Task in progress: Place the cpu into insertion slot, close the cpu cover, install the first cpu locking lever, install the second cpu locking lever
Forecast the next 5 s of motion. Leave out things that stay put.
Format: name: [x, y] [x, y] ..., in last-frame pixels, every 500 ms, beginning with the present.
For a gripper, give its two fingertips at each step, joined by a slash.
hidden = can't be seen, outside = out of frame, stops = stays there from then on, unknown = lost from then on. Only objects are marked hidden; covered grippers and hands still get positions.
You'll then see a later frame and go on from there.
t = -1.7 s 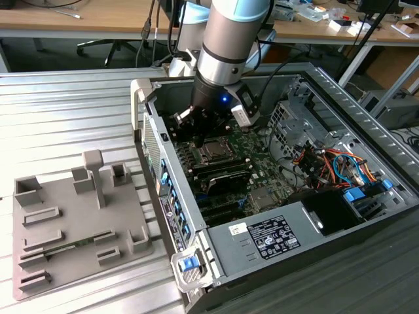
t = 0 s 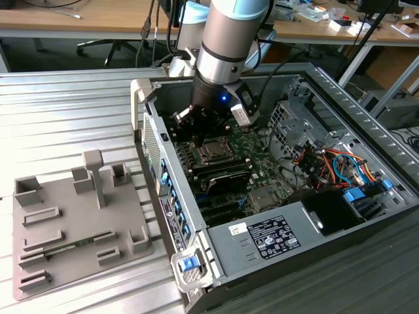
metal cpu locking lever: [189, 133] [189, 133] [189, 133] [189, 133] [189, 133] [189, 133] [190, 133] [194, 131] [201, 131] [208, 133] [208, 133]
gripper: [198, 143]/[197, 143] [198, 142]/[197, 142] [198, 141]/[197, 142] [197, 142]/[197, 142] [196, 141]/[195, 141] [193, 136]/[193, 136] [191, 133]/[190, 133] [190, 126]/[190, 126] [196, 125]/[196, 125] stops

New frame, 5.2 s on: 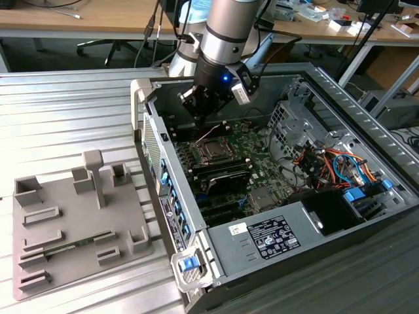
gripper: [199, 125]/[199, 125] [200, 126]/[200, 126] [203, 129]/[203, 129] [203, 131]/[203, 131] [204, 132]/[204, 132] [205, 134]/[205, 134] [207, 135]/[207, 135] [210, 136]/[210, 136] [211, 136]/[211, 136] stops

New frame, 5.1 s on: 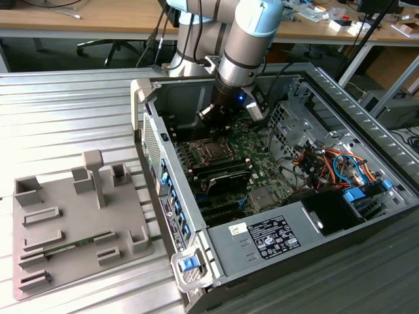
gripper: [213, 137]/[213, 137] [214, 137]/[213, 137] [214, 137]/[214, 137] [218, 137]/[218, 137] [217, 135]/[217, 135] [218, 134]/[217, 134] [220, 138]/[220, 138] [222, 140]/[222, 140] [223, 140]/[223, 140] [225, 139]/[224, 139] [227, 143]/[226, 143]

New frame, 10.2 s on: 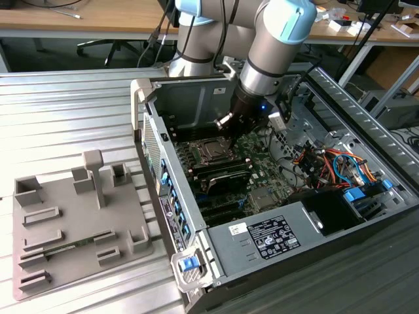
gripper: [229, 145]/[229, 145] [229, 146]/[228, 146] [230, 148]/[229, 148] [230, 150]/[230, 150] [232, 151]/[232, 151] [232, 153]/[232, 153] [232, 154]/[232, 154] [232, 154]/[232, 154] [232, 156]/[232, 156] stops

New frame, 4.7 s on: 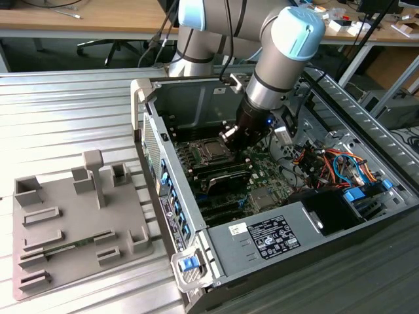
gripper: [234, 157]/[234, 157] [234, 158]/[234, 158] [228, 160]/[228, 160] [226, 160]/[225, 160] [225, 161]/[224, 161] [224, 161]/[224, 161] [224, 161]/[223, 161] [220, 162]/[220, 162] [216, 162]/[215, 162] [212, 162]/[211, 162] [209, 162]/[208, 162]

